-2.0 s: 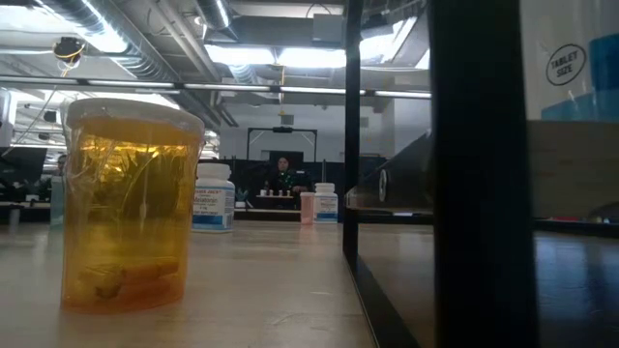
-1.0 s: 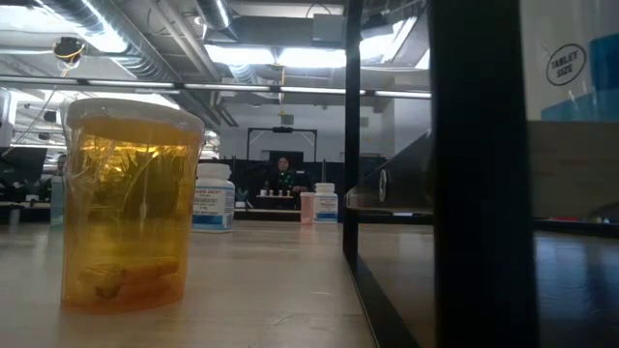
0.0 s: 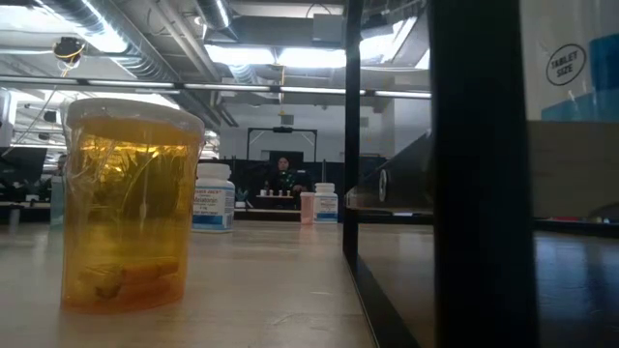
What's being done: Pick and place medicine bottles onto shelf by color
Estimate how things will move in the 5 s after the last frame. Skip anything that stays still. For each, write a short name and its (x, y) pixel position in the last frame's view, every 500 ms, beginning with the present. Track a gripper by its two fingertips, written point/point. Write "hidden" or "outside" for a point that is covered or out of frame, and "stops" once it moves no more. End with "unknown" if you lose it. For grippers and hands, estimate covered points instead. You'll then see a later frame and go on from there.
robot's left gripper: outside outside outside (280, 39)/(293, 6) (269, 69)/(276, 45) (264, 83)/(266, 66) (262, 84)/(263, 67) (263, 83)/(262, 68) (263, 84)/(262, 70) (261, 82)/(256, 72) (259, 83)/(253, 76)
robot's right gripper: outside outside outside/(468, 2) (441, 49)/(445, 58) (439, 75)/(440, 86) (440, 110)/(460, 114) (464, 137)/(489, 134) (469, 148)/(496, 145) (464, 154)/(492, 152) (466, 154)/(494, 152) (478, 165)/(505, 161)

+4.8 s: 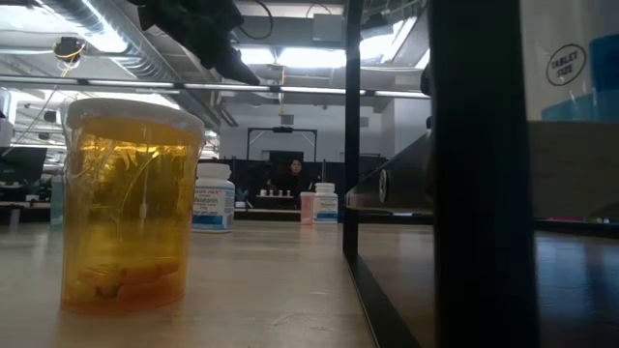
robot's left gripper: (259, 83)/(253, 76) (259, 84)/(253, 77) (263, 100)/(256, 94) (264, 105)/(257, 101) (256, 114)/(253, 115) stops
robot's right gripper: (466, 154)/(493, 151) (483, 181)/(511, 178) (480, 183)/(508, 180) (480, 183)/(508, 180) (480, 182)/(508, 180) (471, 182)/(498, 181) (469, 182)/(495, 182) (467, 183)/(494, 182) (477, 192)/(506, 190) stops

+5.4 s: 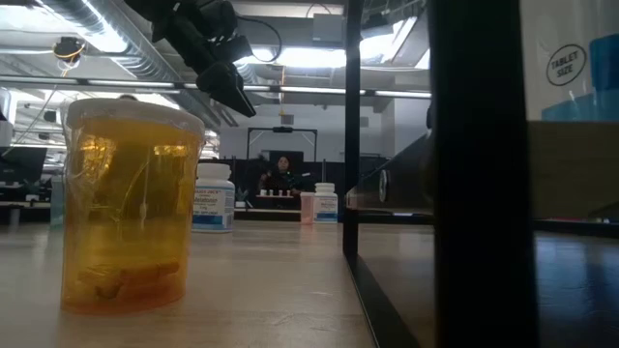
robot's right gripper: (476, 193)/(504, 193) (475, 194)/(502, 194) (466, 192)/(491, 194) (466, 192)/(493, 194) (465, 189)/(492, 190) (477, 186)/(504, 184) (480, 193)/(508, 192) (478, 193)/(505, 192) (481, 194)/(509, 193) (482, 200)/(510, 199) (482, 204)/(511, 202)

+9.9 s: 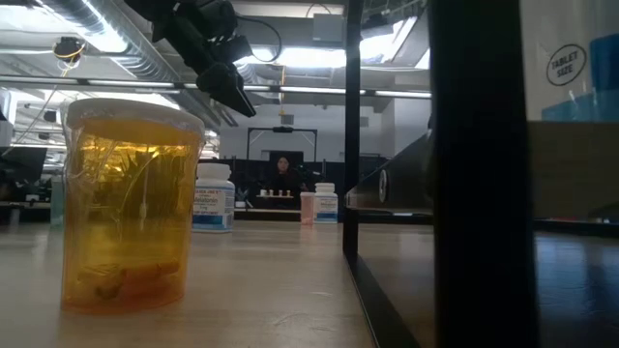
robot's right gripper: (485, 203)/(511, 201) (484, 203)/(511, 201) (481, 204)/(508, 202) (481, 202)/(507, 200) (481, 192)/(506, 190) (485, 198)/(510, 195) (486, 203)/(510, 200) (490, 202)/(503, 200) (487, 202)/(500, 200) (477, 185)/(490, 183) (481, 155)/(495, 153)

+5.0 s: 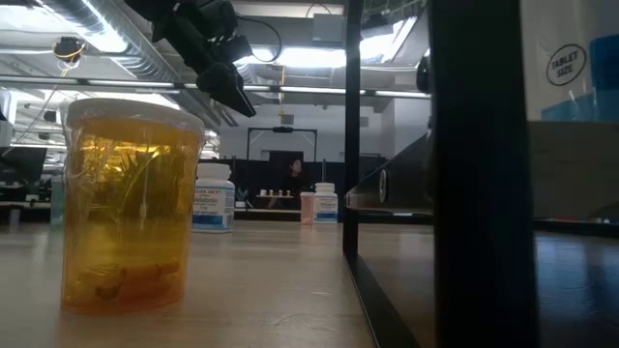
robot's left gripper: (255, 114)/(252, 115) (255, 114)/(252, 115) (259, 110)/(258, 111) (259, 110)/(258, 111) (268, 100)/(267, 89) (280, 42)/(270, 13) outside outside stops
robot's right gripper: (479, 157)/(493, 156) (485, 129)/(499, 127) (476, 121)/(487, 122) (477, 113)/(486, 115) (494, 79)/(495, 84) (564, 19)/(552, 34) outside outside outside outside outside

